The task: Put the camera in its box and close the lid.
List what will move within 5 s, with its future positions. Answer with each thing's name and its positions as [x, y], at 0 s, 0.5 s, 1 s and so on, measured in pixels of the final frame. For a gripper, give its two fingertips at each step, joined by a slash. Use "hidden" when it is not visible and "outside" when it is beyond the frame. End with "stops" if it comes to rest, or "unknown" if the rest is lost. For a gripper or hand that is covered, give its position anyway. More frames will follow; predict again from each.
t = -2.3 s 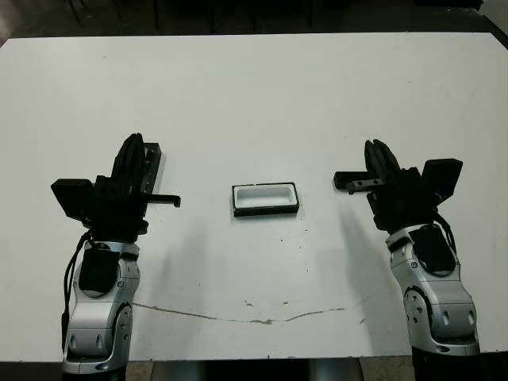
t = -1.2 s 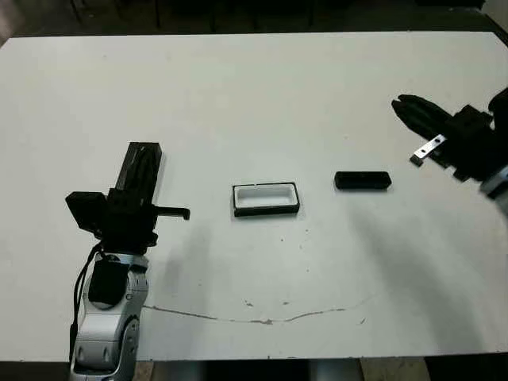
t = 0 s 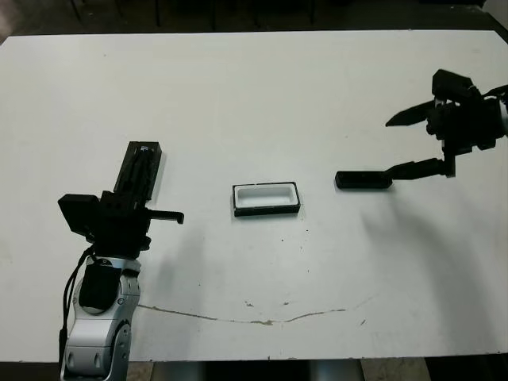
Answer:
slim black camera: [363, 180] [363, 180] [363, 180] [363, 180] [361, 183] [354, 182] [331, 156] [293, 150] [279, 171] [274, 176] [271, 181]
right gripper: [380, 175]/[386, 125] [377, 186]/[382, 141] [373, 197]/[378, 156] [369, 198]/[374, 167] [366, 191]/[371, 173] [364, 193]/[367, 175] [342, 171]/[345, 153] [308, 162]/[309, 142] [295, 177]/[293, 159] [290, 181]/[287, 162] [288, 185]/[285, 166]

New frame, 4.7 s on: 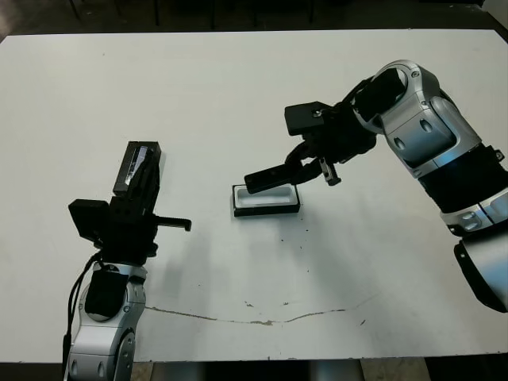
slim black camera: [271, 178] [271, 183] [273, 186] [274, 188] [269, 189] [264, 191] [261, 193] [263, 196] stops
left gripper: [150, 156]/[156, 156] [152, 158]/[157, 157] [153, 161]/[158, 160] [154, 164]/[159, 163] [156, 165]/[162, 165] [159, 167]/[165, 166] [159, 168]/[166, 168] [157, 171]/[164, 170] [157, 168]/[164, 167] [155, 168]/[161, 167] [150, 166]/[156, 165]
right gripper: [287, 183]/[285, 164] [288, 187]/[285, 167] [289, 188]/[286, 169] [290, 189]/[286, 171] [286, 190]/[282, 173] [281, 191]/[277, 174] [279, 195]/[275, 178] [282, 201]/[278, 184] [289, 221]/[277, 171] [300, 164]/[288, 99] [309, 127]/[333, 67]

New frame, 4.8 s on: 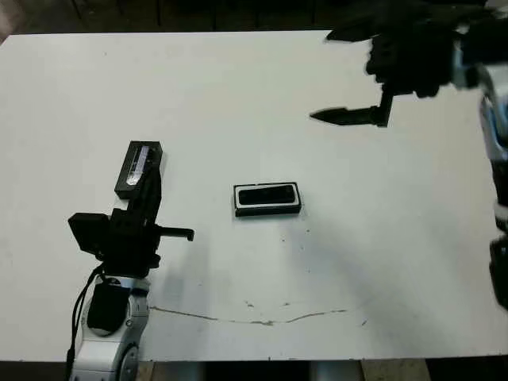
left gripper: [152, 167]/[158, 166] [148, 164]/[154, 164] [146, 164]/[153, 164] [147, 165]/[154, 164] [149, 166]/[156, 165] [146, 164]/[153, 163] [122, 152]/[129, 151] [103, 133]/[131, 139] [104, 146]/[143, 152] [109, 167]/[157, 171] [112, 180]/[163, 183]
right gripper: [310, 116]/[325, 39] [309, 144]/[344, 110] [294, 153]/[306, 140] [288, 168]/[293, 162] [288, 185]/[292, 180] [314, 157]/[321, 153] [360, 147]/[368, 144] [375, 138]/[387, 136] [377, 138]/[389, 136] [378, 141]/[388, 139] [378, 144]/[387, 142]

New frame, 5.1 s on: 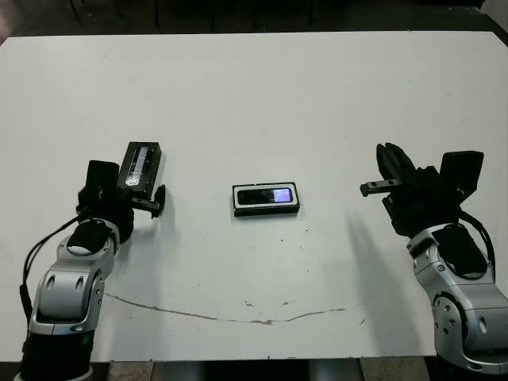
black box lid: [137, 171] [137, 171] [129, 164] [141, 155] [181, 138] [217, 144] [236, 161] [248, 176] [260, 184] [262, 189] [264, 193]
left gripper: [113, 182]/[164, 185] [111, 179]/[159, 181] [108, 179]/[144, 179] [117, 171]/[152, 178] [148, 152]/[185, 171] [181, 144]/[208, 171] [202, 154]/[223, 182] [217, 168]/[234, 192] [231, 176]/[242, 201] [232, 181]/[243, 207] [234, 186]/[245, 212]

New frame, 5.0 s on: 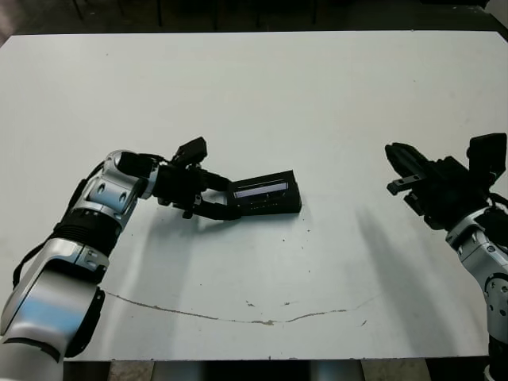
black box lid: [264, 193] [269, 193] [273, 196] [273, 199] [271, 198] stops
left gripper: [234, 186]/[245, 212] [240, 185]/[249, 212] [245, 185]/[253, 213] [240, 183]/[244, 216] [219, 181]/[220, 221] [199, 178]/[197, 227] [197, 160]/[204, 199] [208, 133]/[232, 149] [240, 159]/[255, 166] [251, 176]/[257, 179] [222, 159]/[228, 161]
right gripper: [386, 146]/[394, 143] [385, 146]/[393, 142] [384, 147]/[392, 143] [382, 149]/[390, 145] [378, 150]/[386, 146] [374, 151]/[382, 147] [370, 151]/[378, 147] [367, 150]/[375, 147] [366, 153]/[374, 150] [366, 153]/[374, 150] [365, 148]/[373, 146]

